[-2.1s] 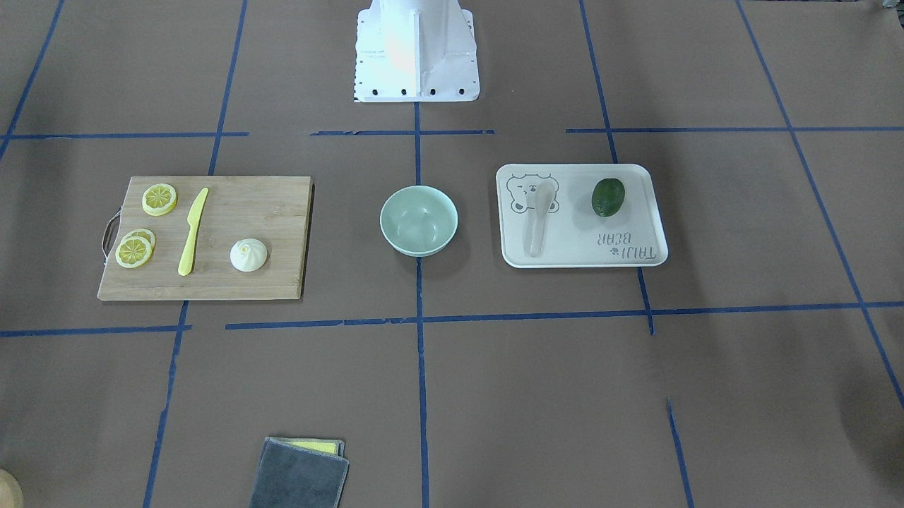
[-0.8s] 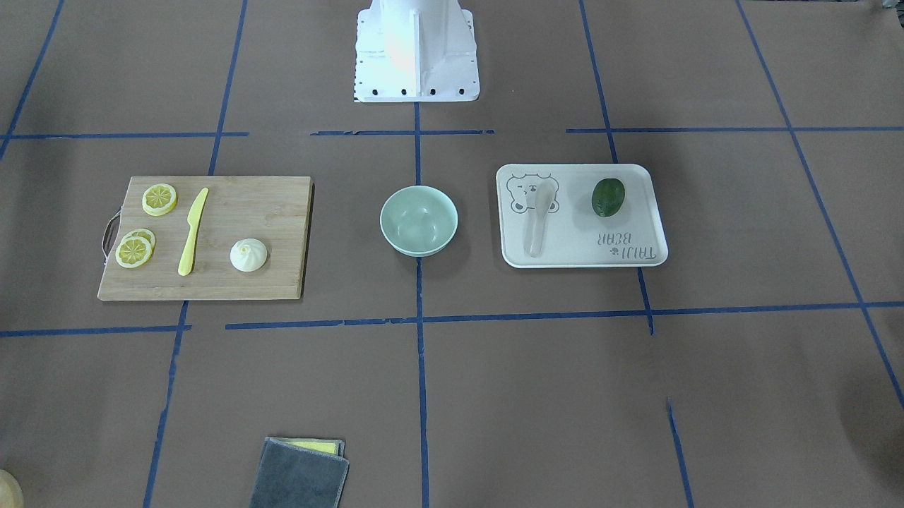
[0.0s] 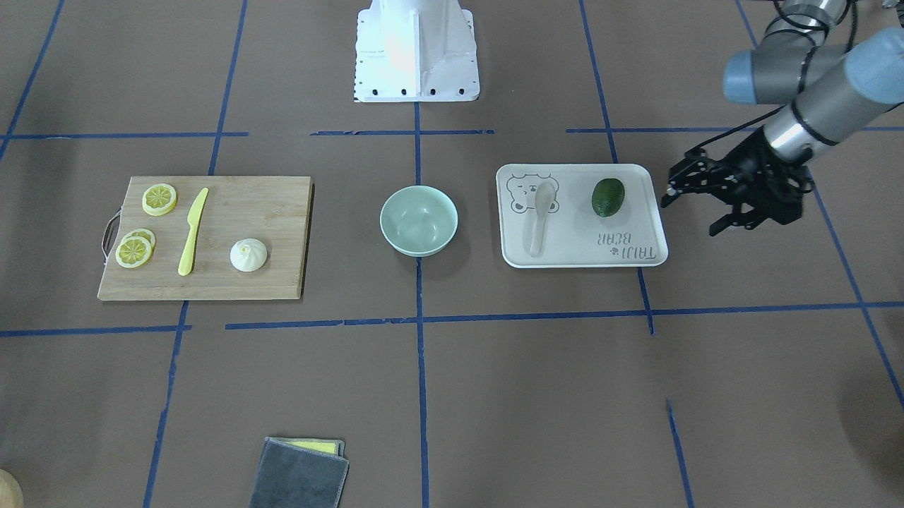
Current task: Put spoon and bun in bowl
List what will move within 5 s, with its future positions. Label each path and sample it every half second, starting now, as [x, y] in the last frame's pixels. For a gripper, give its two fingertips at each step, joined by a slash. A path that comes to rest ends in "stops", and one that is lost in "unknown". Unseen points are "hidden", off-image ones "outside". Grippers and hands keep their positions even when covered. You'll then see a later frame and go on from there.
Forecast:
white spoon: [541, 216] [541, 216] [541, 216] [541, 216] [509, 218] [475, 219] [441, 221] [436, 233] stops
robot's left gripper: [707, 232]/[662, 206] [602, 236]/[557, 216] [571, 233]/[529, 217] [556, 232]/[525, 220] [541, 227]/[533, 224] [504, 215]/[495, 213] [440, 220]/[430, 220] [444, 240]/[435, 242] [461, 242]/[447, 245] [460, 230]/[434, 234] [495, 217]/[469, 216]
robot's right gripper: outside outside outside outside outside outside outside outside outside outside [27, 206]/outside

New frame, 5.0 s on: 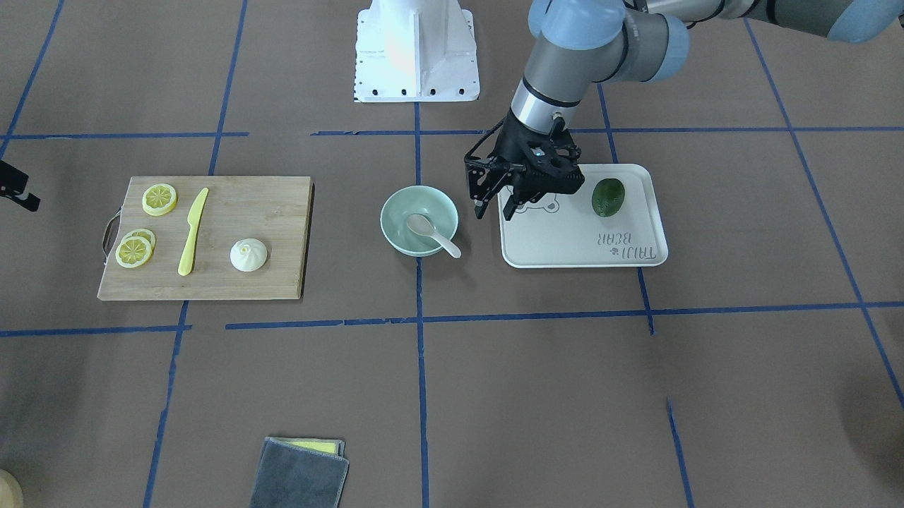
white round bun: [249, 254] [249, 254] [249, 254] [249, 254] [249, 254] [257, 254] [288, 243] [350, 218] [386, 207] [394, 211] [402, 216]
robot's left gripper: [497, 217]/[471, 216] [546, 217]/[518, 213] [553, 218]/[525, 214] [554, 219]/[525, 215] [553, 219]/[524, 215] [554, 218]/[524, 215] [555, 217]/[525, 213] [567, 206]/[537, 202] [571, 201]/[540, 197] [573, 201]/[539, 196] [601, 205]/[566, 200]
robot's right gripper: [31, 206]/outside [173, 217]/[123, 223] [253, 240]/[202, 241] [265, 250]/[215, 250] [267, 251]/[224, 251] [260, 252]/[244, 253] [293, 242]/[285, 242] [366, 213]/[357, 212] [409, 199]/[388, 198] [421, 204]/[383, 202] [334, 227]/[286, 221]

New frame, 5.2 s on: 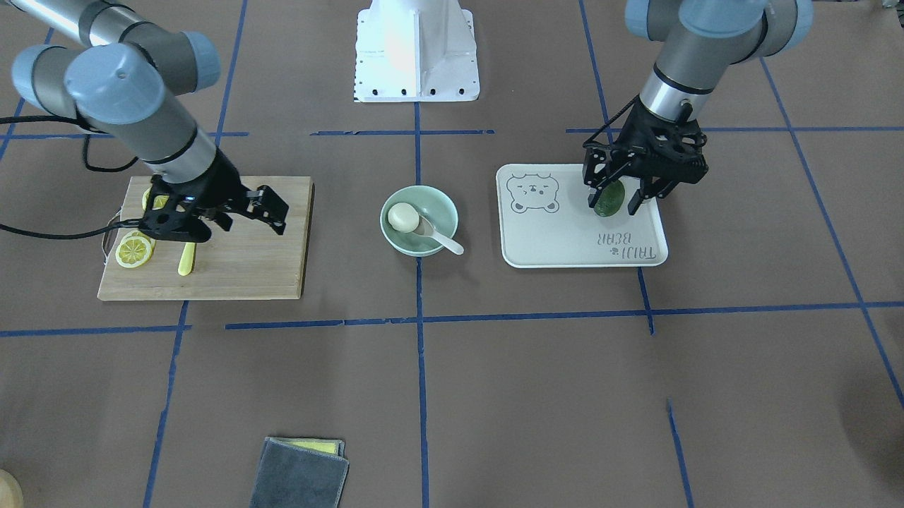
robot's left gripper: [620, 210]/[584, 204] [742, 223]/[694, 209] outside/[869, 210] outside outside outside/[900, 164] outside outside outside stops
robot's right gripper: [285, 231]/[236, 227] [106, 233]/[50, 237] outside outside outside outside outside outside outside stops

